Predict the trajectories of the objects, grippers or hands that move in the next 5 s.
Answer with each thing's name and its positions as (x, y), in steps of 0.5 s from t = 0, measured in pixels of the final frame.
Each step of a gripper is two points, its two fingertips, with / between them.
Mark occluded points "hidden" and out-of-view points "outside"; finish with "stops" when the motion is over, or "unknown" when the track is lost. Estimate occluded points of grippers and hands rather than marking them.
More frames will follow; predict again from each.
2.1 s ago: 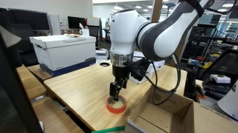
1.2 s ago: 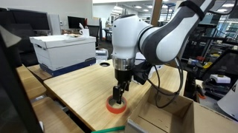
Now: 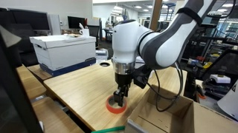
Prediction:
orange tape roll: (116, 105) (117, 107) (116, 106) (116, 104) (115, 92) (115, 80) (117, 70) (121, 64) (126, 61) (131, 59) (137, 57)
gripper: (126, 96)/(120, 105) (123, 101)/(121, 104) (121, 100)/(121, 102) (120, 98)/(119, 99) (119, 89)/(118, 91) (119, 76)/(118, 77) (119, 67)/(119, 68) (123, 62)/(122, 63) (127, 58)/(127, 59) (134, 57)/(133, 57) (139, 56)/(139, 57)

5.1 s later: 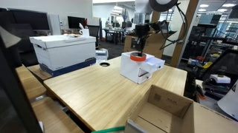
orange tape roll: (138, 57) (142, 56) (147, 56) (153, 57) (158, 58) (161, 59) (160, 60) (158, 60) (157, 61) (155, 61) (154, 61)
gripper: (140, 56)/(140, 56) (144, 54)/(144, 55) (149, 55)/(149, 55) (156, 56)/(155, 56) (161, 57)/(160, 57) (163, 57)/(163, 58) (163, 59)/(162, 59) (160, 59)/(160, 59) (159, 59)/(159, 60) (158, 59)/(157, 60) (156, 60)/(156, 60)

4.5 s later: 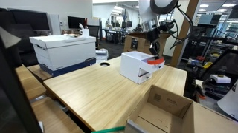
gripper: (158, 59)/(157, 60) (156, 60)/(156, 60) (157, 61)/(155, 63) (157, 59)/(153, 63) (156, 57)/(150, 62) (155, 53)/(149, 57) (157, 48)/(151, 52) (161, 52)/(155, 56) (162, 55)/(156, 59) (163, 57)/(156, 61) (163, 58)/(156, 63)

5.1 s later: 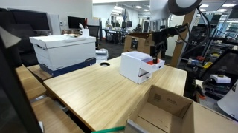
white drawer with black knob: (149, 64) (149, 64) (149, 64) (149, 64) (149, 64) (149, 64) (149, 63) (147, 63) (145, 62) (143, 61) (140, 60)
gripper: (163, 58)/(156, 63) (161, 58)/(154, 64) (159, 58)/(151, 63) (158, 57)/(150, 62) (159, 56)/(151, 61) (166, 58)/(158, 63) (169, 62)/(161, 67) (164, 65)/(156, 69) (160, 65)/(152, 68) (156, 62)/(148, 65) (154, 61)/(146, 64)

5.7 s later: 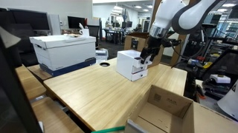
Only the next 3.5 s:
gripper: (150, 61)/(142, 64) (147, 59)/(138, 61) (145, 59)/(137, 60) (147, 58)/(139, 61) (151, 54)/(144, 58) (154, 52)/(148, 55) stops

